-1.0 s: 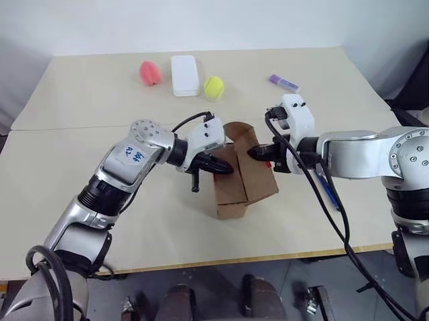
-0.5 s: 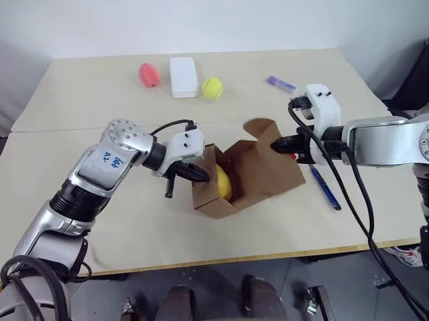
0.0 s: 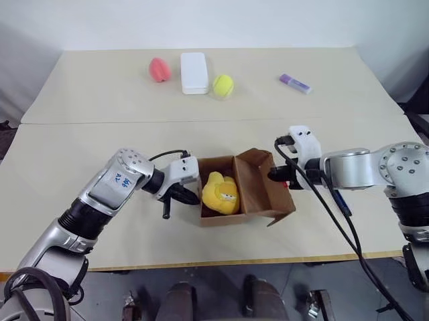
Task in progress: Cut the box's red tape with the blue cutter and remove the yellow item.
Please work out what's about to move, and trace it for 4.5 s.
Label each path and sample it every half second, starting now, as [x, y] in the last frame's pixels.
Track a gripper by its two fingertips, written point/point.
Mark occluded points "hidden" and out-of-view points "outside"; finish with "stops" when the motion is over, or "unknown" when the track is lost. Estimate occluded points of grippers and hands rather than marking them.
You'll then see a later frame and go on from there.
brown cardboard box: [245, 189] [245, 183] [252, 182] [250, 181] [253, 181] [252, 179] [247, 176] [242, 173] [241, 173] [238, 173]
yellow plush toy: [221, 194] [224, 190] [228, 190] [224, 190] [227, 192] [204, 184] [163, 173] [122, 162] [108, 160] [100, 159]
left gripper: [199, 203]/[198, 199] [200, 195]/[200, 191] [213, 154]/[206, 131] [234, 186]/[239, 158] [232, 190]/[236, 176] [207, 181]/[209, 173] [164, 170]/[166, 165] [121, 159]/[123, 156] [131, 173]/[124, 161] [151, 191]/[134, 169]
right gripper: [267, 176]/[269, 173] [257, 172]/[259, 170] [297, 157]/[316, 140] [314, 161]/[337, 135] [319, 170]/[345, 145] [319, 178]/[340, 150] [321, 180]/[335, 149] [324, 183]/[330, 149] [323, 187]/[329, 155] [328, 195]/[334, 164]

